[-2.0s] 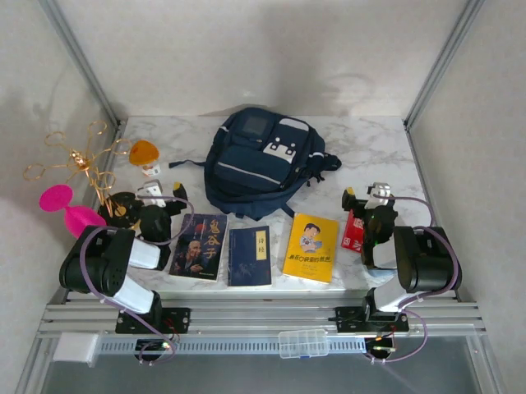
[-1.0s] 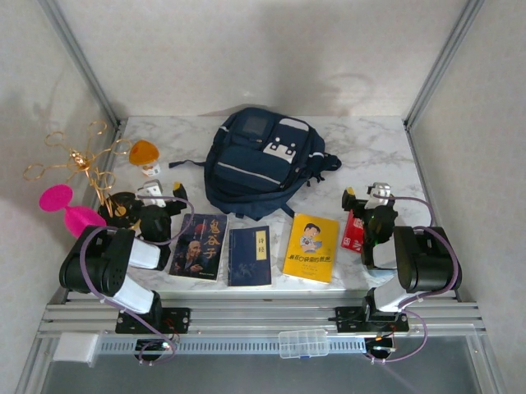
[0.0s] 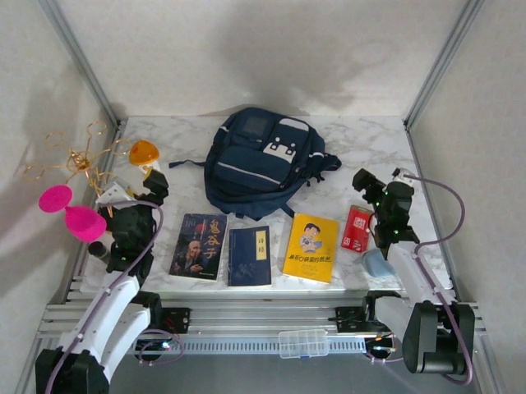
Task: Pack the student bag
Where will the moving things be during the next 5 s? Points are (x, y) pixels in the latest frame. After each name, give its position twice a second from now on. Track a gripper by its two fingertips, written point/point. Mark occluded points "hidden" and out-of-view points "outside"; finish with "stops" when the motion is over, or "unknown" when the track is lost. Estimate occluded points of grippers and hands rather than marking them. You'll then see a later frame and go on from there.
navy blue backpack: (262, 163) (262, 163) (262, 163) (262, 163) (262, 161) (286, 155) (297, 158) stops
pink plastic goblet: (73, 213) (84, 208) stops
robot's left gripper: (128, 185)/(150, 169) (164, 192)/(184, 177) (199, 203)/(219, 191) (229, 210)/(250, 198) (238, 202)/(260, 191) (247, 189)/(268, 178) (228, 151)/(249, 140) (252, 190)/(275, 184) (257, 199)/(281, 193) (258, 201)/(280, 199) (278, 210)/(296, 216)
robot's right gripper: (363, 172)/(386, 187) (340, 184)/(359, 198) (310, 186)/(328, 201) (295, 179)/(309, 191) (294, 179)/(296, 180) (304, 179)/(304, 179) (279, 185)/(289, 193) (301, 203)/(314, 221) (307, 191)/(315, 208) (313, 189)/(314, 190) (313, 181)/(314, 182)

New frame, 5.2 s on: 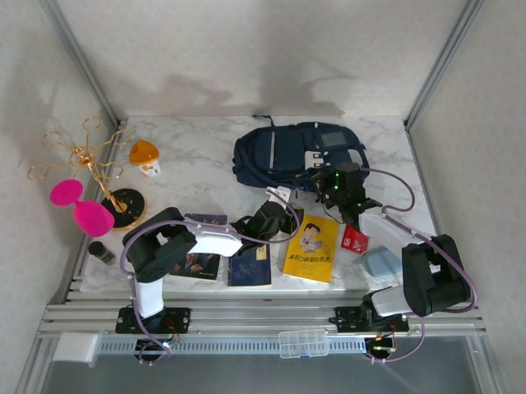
navy blue backpack: (299, 157) (299, 157) (299, 158) (299, 158) (298, 158) (298, 158) (298, 158) (285, 157) (266, 158) (271, 161) (287, 159)
robot's left gripper: (284, 204)/(300, 209) (289, 193)/(302, 196) (294, 191)/(295, 192) (290, 193)/(290, 193) (292, 192)/(299, 196) (296, 187)/(299, 189) (297, 185)/(297, 185) (270, 185)/(270, 185) (277, 196)/(277, 196) (285, 197)/(285, 197) (286, 200)/(286, 200)
robot's right gripper: (314, 179)/(314, 180) (315, 180)/(315, 181) (315, 180)/(315, 180) (316, 178)/(316, 179) (314, 175)/(315, 176) (314, 175)/(315, 176) (315, 173)/(315, 174) (317, 161)/(318, 162) (309, 144)/(321, 160) (288, 179)/(298, 197) (303, 172)/(304, 174)

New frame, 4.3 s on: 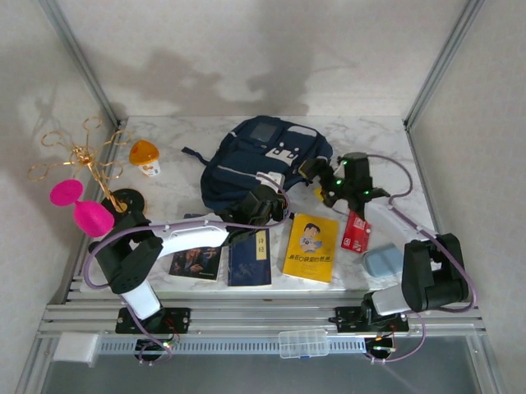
navy blue backpack: (265, 162) (280, 159) (296, 157) (301, 158) (302, 159) (301, 158) (301, 158) (301, 158) (295, 155) (285, 153) (284, 155)
robot's left gripper: (285, 196)/(285, 196) (287, 197)/(287, 197) (262, 195)/(262, 195) (272, 196)/(272, 196) (272, 197)/(272, 197) (272, 207)/(276, 208) (275, 201)/(284, 203) (280, 199)/(283, 200) (268, 195)/(269, 196) (242, 198)/(243, 198) (261, 205)/(261, 205)
robot's right gripper: (301, 171)/(314, 190) (293, 177)/(294, 178) (325, 162)/(328, 167) (304, 184)/(316, 206) (293, 195)/(298, 208) (296, 201)/(297, 202) (296, 200)/(296, 201) (295, 199)/(296, 200) (294, 189)/(295, 190) (276, 183)/(277, 183) (309, 171)/(322, 180)

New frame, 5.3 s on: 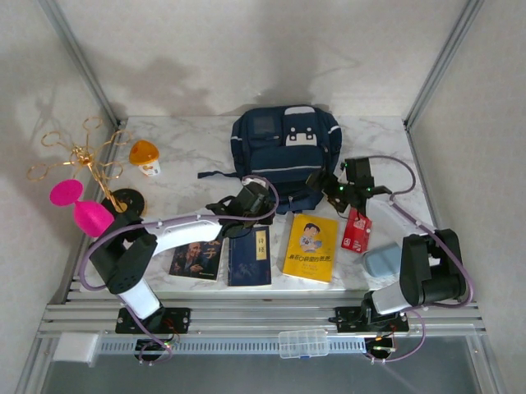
robot's left gripper: (268, 208)/(271, 208) (283, 208)/(293, 208) (288, 202)/(298, 201) (290, 199)/(295, 199) (286, 200)/(286, 200) (275, 199)/(276, 199) (280, 198)/(280, 198) (277, 198)/(277, 198) (264, 194)/(264, 194) (261, 199)/(261, 199) (270, 201)/(270, 201)
robot's right gripper: (310, 184)/(326, 199) (305, 188)/(314, 201) (307, 189)/(311, 196) (308, 188)/(310, 194) (307, 189)/(308, 190) (308, 184)/(309, 185) (295, 190)/(307, 212) (289, 190)/(290, 192) (306, 188)/(306, 188) (298, 185)/(312, 207) (284, 193)/(290, 204)

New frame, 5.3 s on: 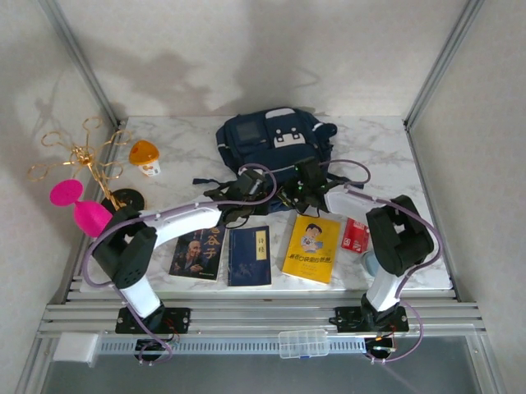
navy blue backpack: (275, 156) (267, 159) (264, 156) stops
yellow book: (311, 248) (311, 248) (311, 248) (311, 248) (311, 248) (311, 248) (310, 248) (308, 247) (307, 244) (305, 227) (285, 193)
robot's left gripper: (263, 201)/(263, 201) (229, 190)/(229, 190) (219, 166)/(222, 164) (225, 182)/(238, 178) (275, 227)/(290, 227) (283, 245)/(295, 245) (284, 245)/(293, 245) (284, 245)/(293, 245) (284, 244)/(294, 244) (257, 211)/(275, 205) (252, 202)/(264, 194)
robot's right gripper: (281, 196)/(282, 197) (299, 191)/(300, 192) (269, 194)/(272, 196) (266, 190)/(285, 201) (311, 223)/(334, 235) (317, 248)/(337, 261) (310, 247)/(329, 260) (314, 245)/(324, 252) (320, 248)/(320, 248) (314, 220)/(314, 220) (300, 193)/(300, 193)

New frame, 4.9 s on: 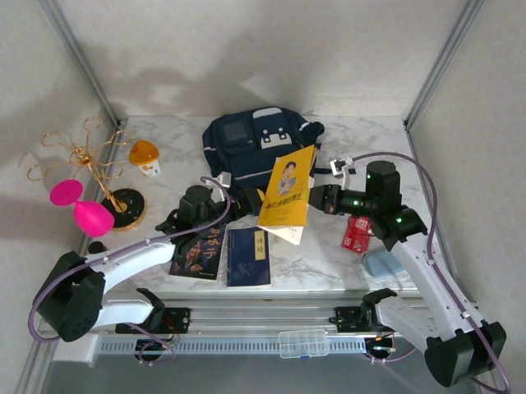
yellow book: (287, 195) (277, 188) (276, 190) (279, 188) (285, 182) (301, 177) (330, 176) (353, 175) (351, 177) stops
robot's left gripper: (248, 204)/(263, 196) (259, 195)/(266, 188) (262, 196)/(264, 194) (264, 189)/(265, 188) (276, 181)/(277, 180) (275, 183)/(278, 181) (271, 182)/(285, 187) (270, 180)/(281, 186) (271, 183)/(279, 187) (276, 187)/(284, 192) (271, 173)/(283, 184)
robot's right gripper: (302, 196)/(302, 196) (294, 188)/(294, 188) (294, 195)/(294, 195) (296, 194)/(311, 199) (297, 193)/(300, 198) (300, 197)/(301, 198) (342, 188)/(343, 190) (350, 189)/(351, 191) stops

